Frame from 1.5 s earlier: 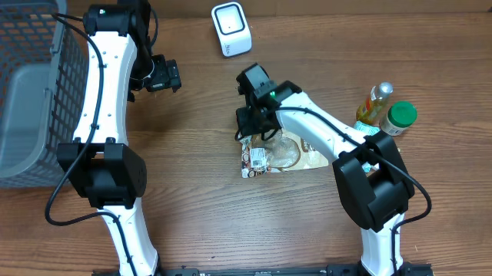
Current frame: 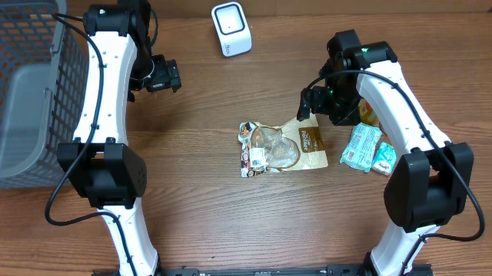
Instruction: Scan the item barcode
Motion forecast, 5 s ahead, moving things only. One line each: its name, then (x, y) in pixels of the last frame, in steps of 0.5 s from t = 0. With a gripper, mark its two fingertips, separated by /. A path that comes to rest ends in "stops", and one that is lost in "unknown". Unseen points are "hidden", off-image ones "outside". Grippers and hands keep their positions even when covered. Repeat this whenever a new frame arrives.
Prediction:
tan snack pouch: (283, 148) (283, 148) (283, 148) (283, 148) (283, 148) (281, 148) (279, 148) (274, 148) (272, 149) (266, 149) (264, 148)
robot's left gripper: (136, 100)/(175, 91) (136, 100)/(175, 91) (137, 97)/(175, 87) (171, 88)/(205, 73) (226, 95)/(252, 92) (240, 125)/(242, 125) (236, 132)/(248, 133) (233, 141)/(245, 143) (232, 152)/(242, 153) stops
robot's right gripper: (300, 118)/(333, 123) (300, 118)/(334, 124) (300, 119)/(335, 125) (301, 116)/(336, 120) (304, 120)/(339, 125) (304, 128)/(340, 133) (291, 137)/(322, 144) (280, 144)/(309, 150) (278, 142)/(308, 150) (267, 140)/(289, 148) (257, 146)/(273, 151)

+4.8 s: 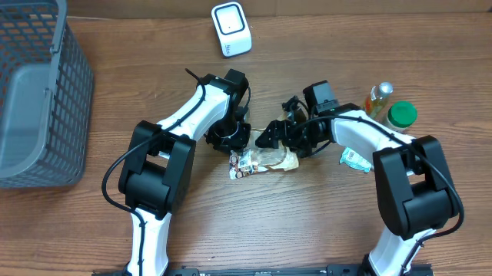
tan snack pouch: (264, 150) (264, 146) (263, 142) (262, 139) (254, 139) (249, 135) (245, 75) hidden hidden hidden hidden
robot's left gripper: (232, 154)/(242, 155) (236, 150)/(243, 150) (243, 129)/(256, 129) (224, 124)/(236, 123) (161, 118)/(176, 114) (140, 122)/(174, 111) stops
robot's right gripper: (258, 145)/(277, 150) (257, 146)/(270, 150) (262, 146)/(267, 147) (270, 140)/(275, 142) (262, 142)/(262, 142) (261, 142)/(261, 142) (263, 78)/(263, 78) (249, 7)/(249, 7) outside (238, 8)/(238, 8) (238, 15)/(238, 15)

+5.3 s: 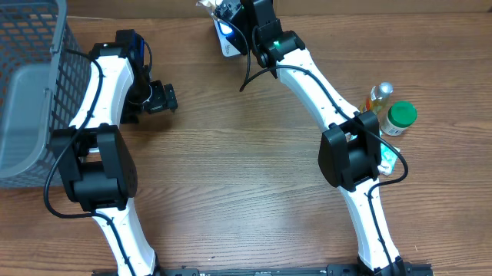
tan snack pouch: (214, 0) (212, 3) (212, 4) (213, 3) (213, 11) (229, 16) (268, 98) (289, 129) (295, 131) (296, 132) (300, 137)
robot's right gripper: (236, 22)/(236, 22) (235, 30)/(235, 30) (230, 17)/(230, 17) (230, 19)/(230, 19) (231, 28)/(231, 28) (248, 5)/(248, 5) (275, 98)/(275, 98) (285, 128)/(303, 118) (287, 86)/(322, 79) (268, 92)/(273, 92) (266, 123)/(274, 124)

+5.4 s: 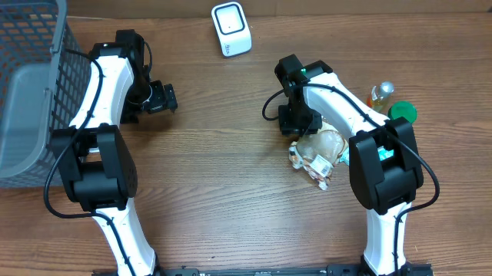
tan snack pouch: (320, 150) (329, 154) (329, 151) stops
robot's left gripper: (140, 122)/(173, 111) (139, 122)/(173, 111) (139, 122)/(173, 111) (140, 122)/(173, 111) (140, 122)/(173, 111) (140, 122)/(173, 111) (139, 122)/(173, 111) (123, 99)/(161, 87) (70, 99)/(124, 83) (62, 130)/(118, 115) (107, 189)/(152, 175)
robot's right gripper: (289, 134)/(304, 134) (297, 145)/(314, 141) (280, 142)/(302, 138) (272, 107)/(304, 104) (274, 101)/(306, 98) stops

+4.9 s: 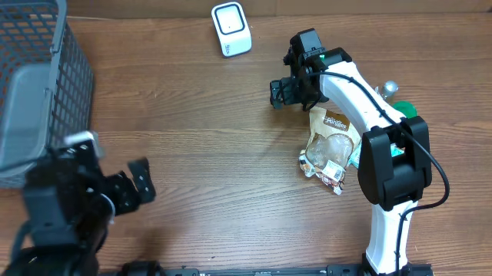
robot's left gripper: (99, 177)/(146, 163) (114, 164)/(155, 153) (103, 141)/(151, 145) (113, 148)/(158, 152) (118, 163)/(158, 156) (118, 164)/(160, 160) stops

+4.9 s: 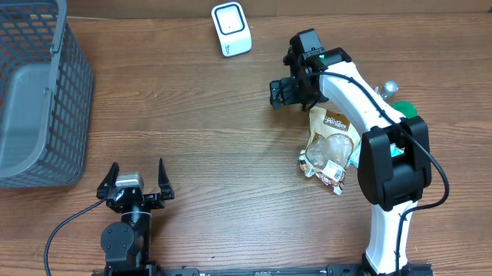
robot's right gripper: (273, 102)/(305, 98) (258, 80)/(295, 71) (290, 68)/(336, 54) (378, 103)/(432, 101) (426, 167)/(489, 170) (413, 204)/(471, 209) (387, 202)/(438, 202) (382, 165)/(433, 160) (390, 163)/(450, 149) (358, 150)/(402, 142) (352, 154)/(391, 153)

